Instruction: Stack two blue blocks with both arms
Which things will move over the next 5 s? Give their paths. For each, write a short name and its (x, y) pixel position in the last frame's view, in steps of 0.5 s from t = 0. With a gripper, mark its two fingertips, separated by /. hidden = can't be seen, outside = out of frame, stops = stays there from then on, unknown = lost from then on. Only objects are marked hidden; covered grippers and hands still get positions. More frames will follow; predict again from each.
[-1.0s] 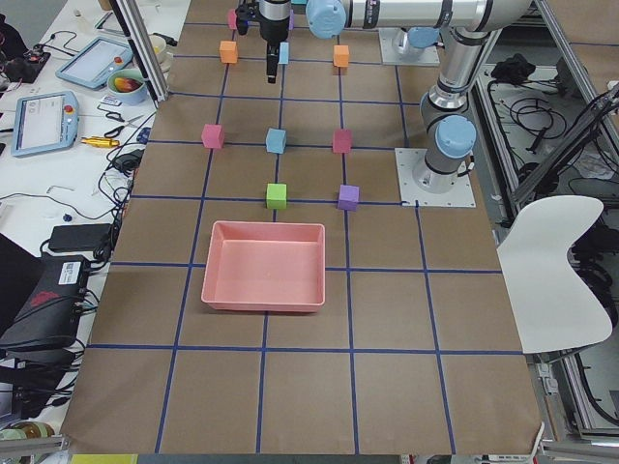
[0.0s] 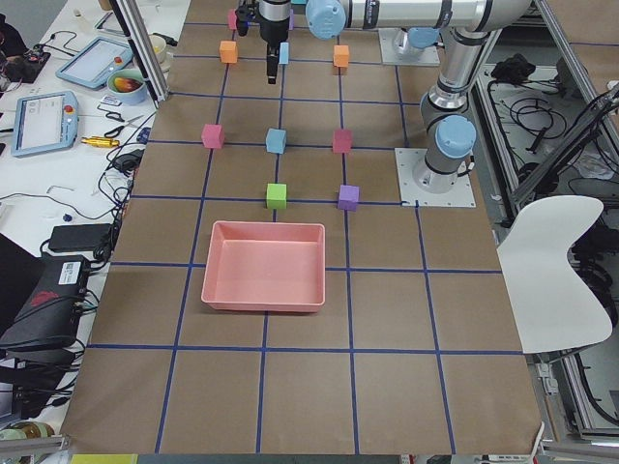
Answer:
light blue block: (281, 53) (281, 53) (281, 53) (281, 53) hidden hidden hidden hidden hidden (247, 77) (247, 85)
robot's left gripper: (272, 85)/(274, 65) (272, 86)/(274, 66) (272, 86)/(274, 66) (272, 88)/(274, 68) (265, 98)/(268, 78) (262, 111)/(264, 92) (263, 125)/(265, 106) (268, 139)/(272, 121) (273, 144)/(276, 126) (275, 148)/(279, 131) (275, 147)/(277, 135)
robot's right gripper: outside outside (283, 14)/(284, 1) (279, 37)/(279, 24) (284, 51)/(284, 39) (282, 58)/(282, 46) (281, 60)/(281, 51) (271, 50)/(271, 42) (253, 58)/(254, 50) (245, 83)/(247, 75) (247, 91)/(249, 83)

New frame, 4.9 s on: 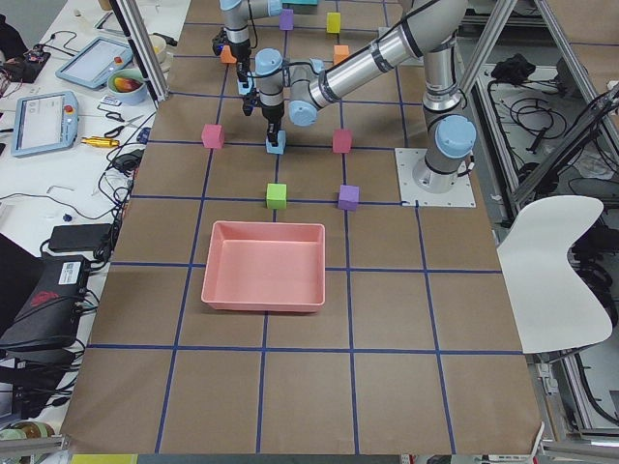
light blue block: (276, 141) (270, 138) (265, 133) (261, 126) (254, 109) (249, 87) (246, 78) stops
robot's left gripper: (275, 147)/(277, 134) (272, 143)/(274, 134) (265, 136)/(266, 128) (261, 131)/(263, 122) (254, 111)/(255, 102) (248, 86)/(248, 78) (244, 79)/(244, 71) (245, 79)/(245, 71) (246, 80)/(246, 73) (248, 83)/(248, 75) (242, 78)/(243, 62)
robot's right gripper: (246, 90)/(248, 82) (248, 93)/(250, 85) (249, 95)/(251, 83) (243, 79)/(247, 65) (249, 32)/(253, 19) (269, 10)/outside (282, 8)/outside outside outside stops

